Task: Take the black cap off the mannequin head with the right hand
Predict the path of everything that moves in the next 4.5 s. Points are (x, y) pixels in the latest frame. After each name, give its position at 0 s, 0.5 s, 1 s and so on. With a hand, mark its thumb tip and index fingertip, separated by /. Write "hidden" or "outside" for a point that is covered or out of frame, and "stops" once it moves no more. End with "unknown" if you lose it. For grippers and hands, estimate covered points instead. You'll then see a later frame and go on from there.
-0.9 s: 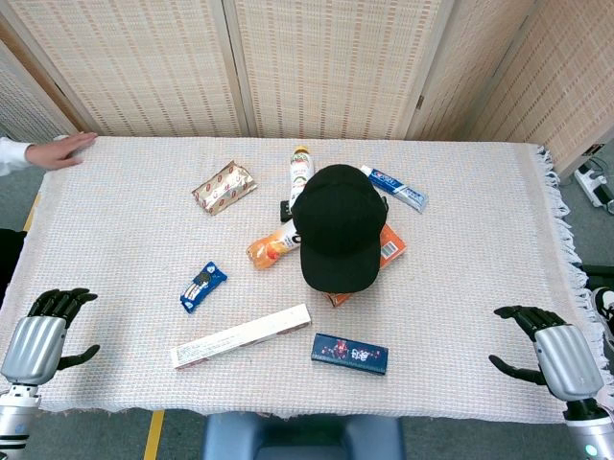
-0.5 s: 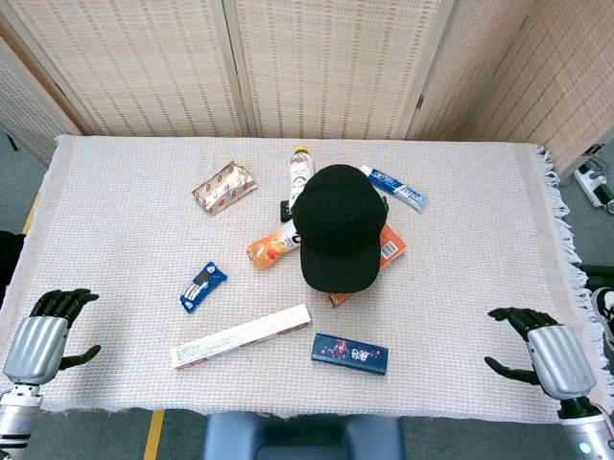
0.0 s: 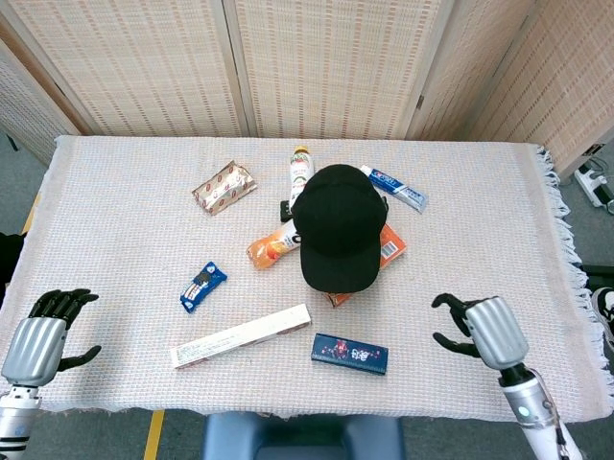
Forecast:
black baseball cap: (339, 227) (339, 227) (338, 224) (340, 216) (336, 177) (339, 169) (373, 159) (419, 179) (431, 221) (426, 237)
right robot hand: (434, 334)/(432, 306) (374, 308)/(368, 279) (358, 290)/(351, 269) (357, 268)/(351, 252) (364, 215)/(362, 202) (375, 200)/(375, 187) (412, 188)/(412, 172) (449, 207)/(448, 194) (453, 258)/(453, 237) (433, 292)/(436, 241)

